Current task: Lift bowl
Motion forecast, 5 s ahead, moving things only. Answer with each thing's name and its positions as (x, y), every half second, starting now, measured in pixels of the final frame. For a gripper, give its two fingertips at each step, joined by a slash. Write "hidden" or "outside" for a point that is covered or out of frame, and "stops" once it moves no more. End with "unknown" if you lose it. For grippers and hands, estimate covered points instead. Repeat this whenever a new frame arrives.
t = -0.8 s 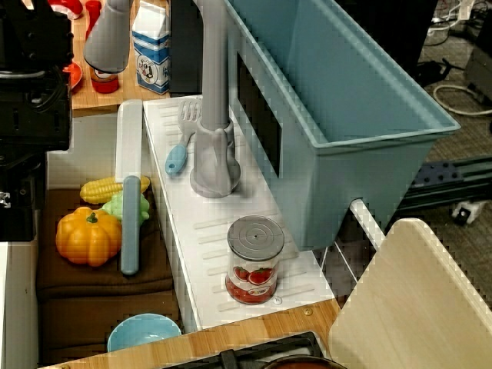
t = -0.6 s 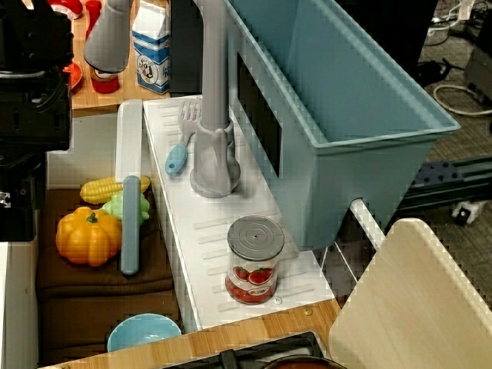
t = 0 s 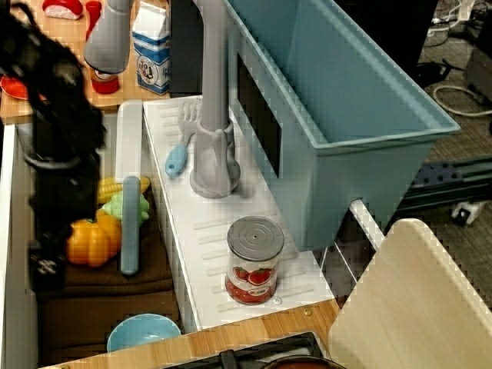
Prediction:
light blue bowl: (145, 342) (145, 342) (145, 342) (145, 342) (145, 342) (145, 342) (145, 342) (145, 342) (145, 342) (141, 342) (131, 342)
black robot gripper: (49, 289)/(52, 255) (87, 300)/(88, 267) (85, 331)/(82, 297) (84, 356)/(78, 321) (101, 351)/(94, 315) (125, 329)/(116, 296) (130, 324)/(120, 290) (131, 325)/(120, 293) (128, 336)/(116, 304) (125, 349)/(115, 322) (119, 354)/(111, 332)

